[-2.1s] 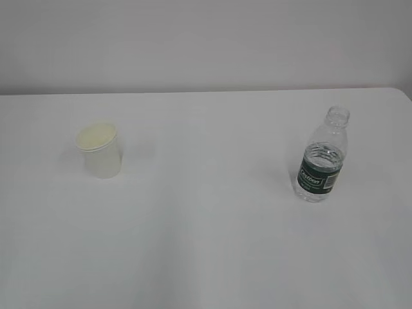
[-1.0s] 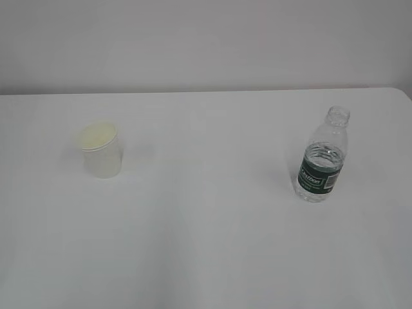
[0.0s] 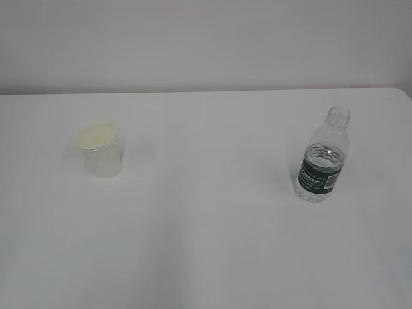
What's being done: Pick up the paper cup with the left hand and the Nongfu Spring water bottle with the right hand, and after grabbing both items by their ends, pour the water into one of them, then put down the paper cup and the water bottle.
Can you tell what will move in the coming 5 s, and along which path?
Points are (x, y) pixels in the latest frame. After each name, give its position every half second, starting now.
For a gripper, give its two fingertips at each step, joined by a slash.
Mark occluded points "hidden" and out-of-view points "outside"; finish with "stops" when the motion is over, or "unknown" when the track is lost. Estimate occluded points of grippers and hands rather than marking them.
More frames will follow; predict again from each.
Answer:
robot's left gripper: outside outside outside outside outside outside outside/(5, 144) outside/(31, 174) (8, 209)/(41, 216) (20, 230)/(51, 239) (24, 231)/(54, 240)
robot's right gripper: outside outside outside outside outside (402, 87)/outside (376, 127)/outside (371, 160)/outside (360, 183)/(400, 170) (342, 189)/(379, 177) (336, 210)/(371, 201)

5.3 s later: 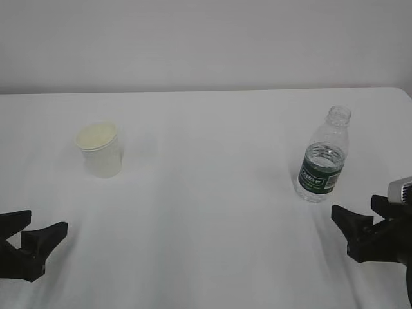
clear water bottle with green label: (323, 158) (323, 158) (323, 158) (323, 158) (325, 155) (325, 153) (325, 151) (326, 148) (325, 147) (322, 143) (321, 130)
robot's left gripper: (34, 217)/(63, 227) (41, 208)/(69, 218) (41, 209)/(69, 219) (41, 209)/(69, 219) (43, 197)/(72, 207) stops
robot's right gripper: (335, 212)/(371, 203) (330, 195)/(365, 186) (322, 196)/(355, 188) (314, 188)/(346, 181) (307, 180)/(338, 175) (305, 174)/(335, 168) (303, 165)/(333, 160) (299, 161)/(328, 156) (297, 157)/(325, 153) (294, 159)/(314, 154) (293, 155)/(313, 148)

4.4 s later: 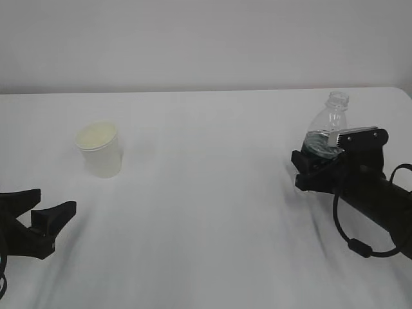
white paper cup: (100, 151) (100, 151) (100, 151) (100, 151) (100, 151) (100, 151) (100, 151) (99, 150) (99, 149) (101, 148) (108, 147)
clear water bottle with green label: (323, 144) (321, 132) (325, 123) (332, 119) (333, 124) stops
robot's left gripper: (43, 197)/(72, 207) (43, 197)/(72, 207) (42, 197)/(70, 206) (43, 185)/(72, 193) (57, 175)/(85, 183) (68, 170)/(98, 176) (79, 164)/(107, 168) (90, 148)/(116, 152) (96, 149)/(122, 153) (100, 149)/(122, 153) (107, 151)/(127, 156)
robot's right gripper: (295, 158)/(316, 154) (293, 158)/(313, 151) (298, 133)/(320, 125) (305, 137)/(327, 128) (305, 143)/(327, 134) stops

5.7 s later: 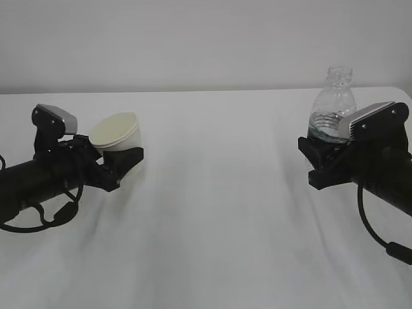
white paper cup: (118, 145) (135, 168) (155, 192) (184, 212) (203, 218) (208, 223) (209, 227) (209, 231) stops
clear water bottle with green label: (329, 124) (321, 129) (310, 137) (298, 148) (289, 154) (271, 156) (263, 154) (256, 150) (257, 146) (258, 142) (258, 142)
robot's left gripper: (124, 144)/(141, 153) (146, 163)/(158, 178) (166, 187)/(174, 208) (195, 208)/(201, 234) (215, 213)/(223, 243) (217, 217)/(224, 249) (218, 219)/(224, 251) (218, 224)/(223, 257) stops
robot's right gripper: (302, 143)/(324, 132) (297, 146)/(318, 134) (281, 159)/(299, 143) (271, 171)/(286, 152) (264, 178)/(278, 158) (248, 178)/(260, 155) (244, 177)/(252, 151) (242, 166)/(249, 138) (246, 152)/(253, 125) (247, 144)/(254, 116) (247, 141)/(253, 114)

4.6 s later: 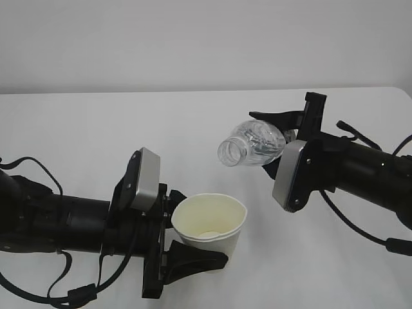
white paper cup: (209, 232) (209, 230) (209, 228) (208, 225) stops
clear water bottle with green label: (258, 141) (258, 142) (257, 143) (256, 143) (253, 136) stops
robot's left gripper: (218, 225)/(223, 258) (218, 225)/(223, 258) (218, 221)/(224, 253) (218, 218)/(223, 250) (217, 213)/(223, 244) stops
robot's right gripper: (247, 143)/(254, 115) (248, 141)/(253, 114) (248, 141)/(252, 114) (248, 137)/(251, 110) (245, 128)/(247, 102) (245, 125)/(247, 99) stops

